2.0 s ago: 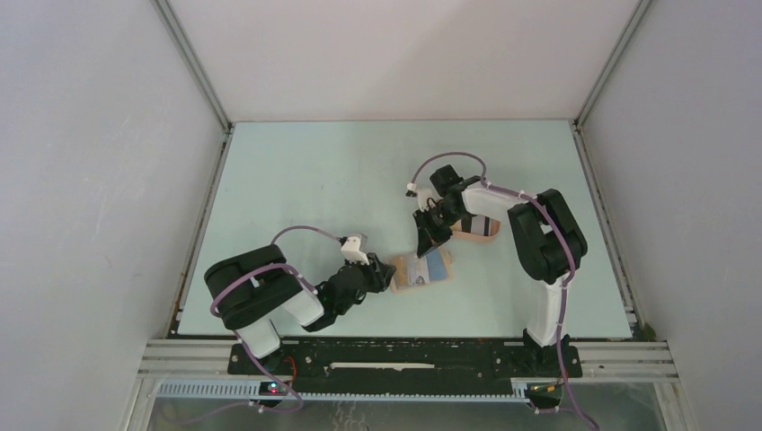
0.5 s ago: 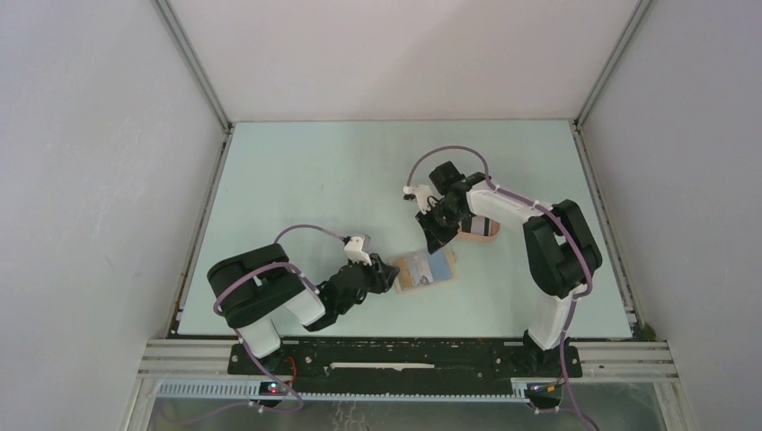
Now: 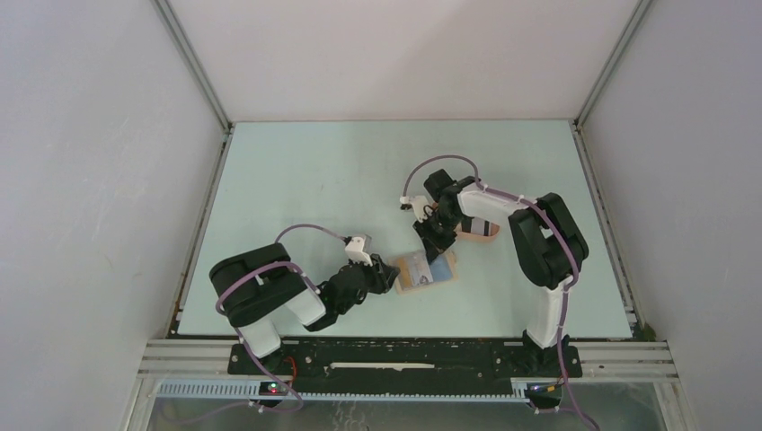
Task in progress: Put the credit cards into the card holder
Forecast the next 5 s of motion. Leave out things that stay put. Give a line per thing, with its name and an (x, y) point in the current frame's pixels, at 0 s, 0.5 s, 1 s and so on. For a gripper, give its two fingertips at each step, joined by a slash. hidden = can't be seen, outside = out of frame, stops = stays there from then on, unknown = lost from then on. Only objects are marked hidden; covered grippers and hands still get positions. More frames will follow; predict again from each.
silver credit card: (418, 269) (412, 271) (407, 275) stops
robot's left gripper: (391, 268)/(399, 269) (391, 267)/(399, 269) (391, 267)/(399, 269) (394, 267)/(402, 269) (396, 266)/(405, 268) (397, 271)/(406, 273) (397, 272)/(405, 273) (392, 269)/(402, 270) (414, 274)/(422, 279) (409, 276)/(414, 278) (407, 272)/(410, 273)
robot's right gripper: (430, 262)/(430, 262) (423, 267)/(423, 267) (420, 275)/(420, 275) (421, 272)/(422, 271) (425, 272)/(426, 271) (422, 280)/(423, 280) (420, 278)/(421, 278) (425, 258)/(426, 257) (436, 240)/(438, 237) (433, 282)/(433, 278) (428, 294)/(424, 283)

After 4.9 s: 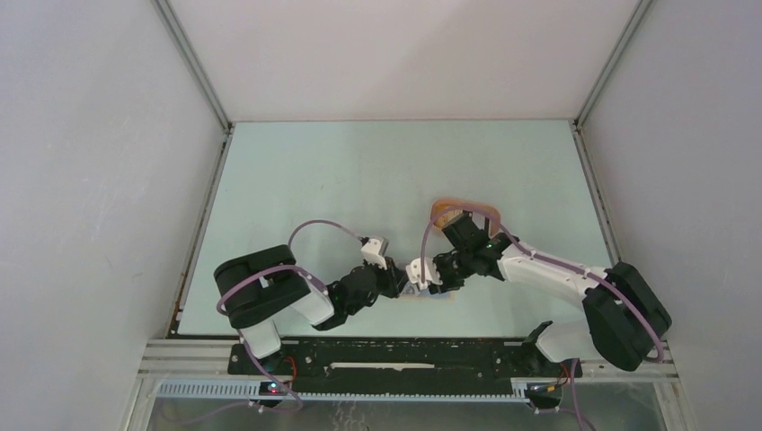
robot's left gripper: (407, 272)/(410, 273) (407, 271)/(410, 272) (407, 269)/(410, 270) (403, 247)/(415, 255) (400, 178)/(430, 198) (413, 179)/(432, 191) (421, 192)/(438, 200) (427, 200)/(434, 203) (429, 205)/(434, 206) stops
robot's right gripper: (430, 291)/(427, 282) (432, 298)/(427, 288) (450, 290)/(446, 281) (452, 230)/(462, 203) (459, 198)/(474, 197) (454, 209)/(466, 214) (452, 210)/(464, 216) (446, 210)/(459, 216) (441, 211)/(459, 215) (442, 211)/(461, 215) (440, 211)/(455, 216)

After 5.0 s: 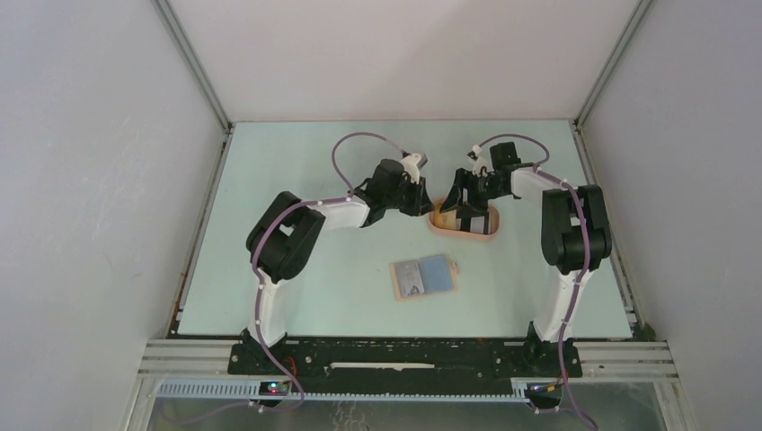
robot's right gripper: (440, 211)/(454, 216) (441, 205)/(450, 210) (440, 205)/(450, 212) (439, 208)/(443, 212) (435, 211)/(438, 213) (442, 213)/(452, 215) (442, 225)/(459, 230) (437, 215)/(452, 224) (438, 211)/(448, 220) stops

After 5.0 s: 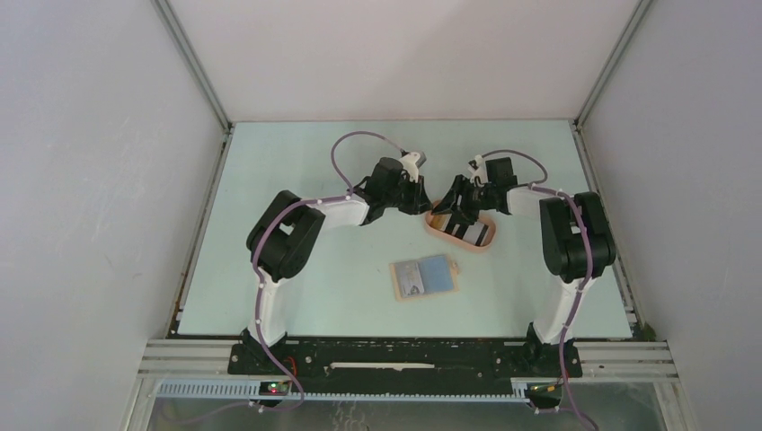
silver credit card: (454, 224) (455, 224) (457, 225) (460, 225) (460, 225) (461, 225) (473, 224) (465, 222) (451, 238) (437, 255) (430, 262)
robot's left gripper: (431, 207)/(433, 208) (431, 207)/(433, 208) (430, 207)/(433, 208) (431, 207)/(434, 208) (431, 207)/(435, 208) (433, 203)/(440, 205) (417, 199)/(428, 205) (407, 224)/(417, 236) (419, 267)/(425, 285) (427, 265)/(431, 276) (428, 264)/(428, 266)
robot's right gripper: (434, 212)/(444, 220) (438, 213)/(446, 219) (443, 214)/(450, 221) (451, 215)/(456, 221) (458, 219)/(459, 220) (465, 222)/(465, 222) (477, 220)/(477, 220) (468, 218)/(468, 218) (444, 257)/(444, 257) (438, 262)/(438, 262) (435, 259)/(435, 259)

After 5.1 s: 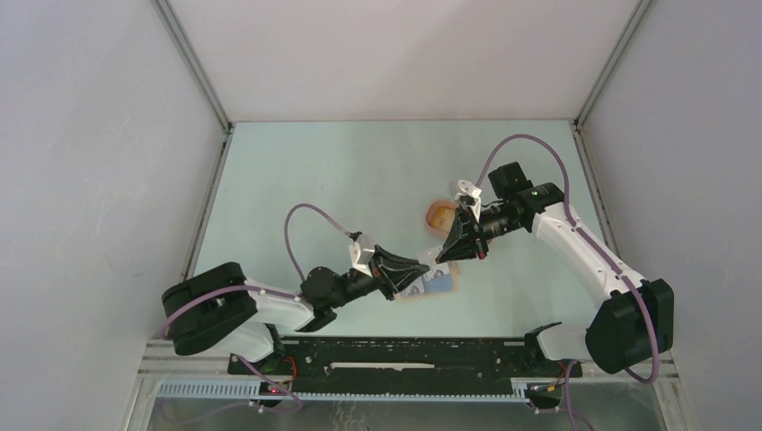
silver credit card: (430, 262) (426, 256) (411, 277) (409, 268) (408, 264) (409, 266) (412, 269) (415, 272) (418, 275) stops
robot's left gripper: (428, 264)/(429, 266) (424, 258)/(424, 258) (407, 276)/(407, 276) (403, 265)/(403, 265) (405, 261)/(405, 261) (407, 265)/(407, 265) (408, 268)/(408, 268) (412, 271)/(412, 271) (415, 275)/(415, 275) (419, 278)/(419, 278) (420, 278)/(420, 278)
robot's right gripper: (435, 259)/(435, 259) (441, 263)/(437, 249) (450, 252)/(451, 248) (445, 266)/(445, 266) (444, 270)/(444, 270) stops

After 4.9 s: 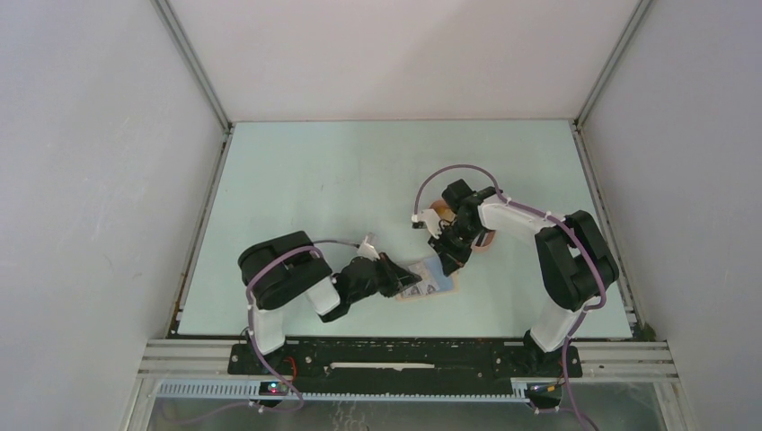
silver credit card: (423, 277) (426, 276) (433, 277) hidden hidden hidden hidden hidden hidden (442, 277) (442, 277)
robot's left gripper: (420, 278)/(420, 278) (424, 277)/(424, 277) (430, 276)/(432, 274) (430, 275)/(435, 272) (431, 274)/(436, 271) (433, 274)/(437, 270) (433, 273)/(437, 270) (429, 272)/(434, 269) (416, 268)/(422, 266) (378, 250)/(385, 251) (339, 248)/(363, 251)
robot's right gripper: (445, 274)/(445, 274) (445, 274)/(445, 274) (443, 273)/(443, 273) (441, 278)/(441, 278) (418, 295)/(418, 295) (420, 286)/(420, 286) (425, 284)/(425, 284) (438, 280)/(438, 280) (441, 277)/(441, 277) (427, 266)/(427, 266) (426, 275)/(426, 275)

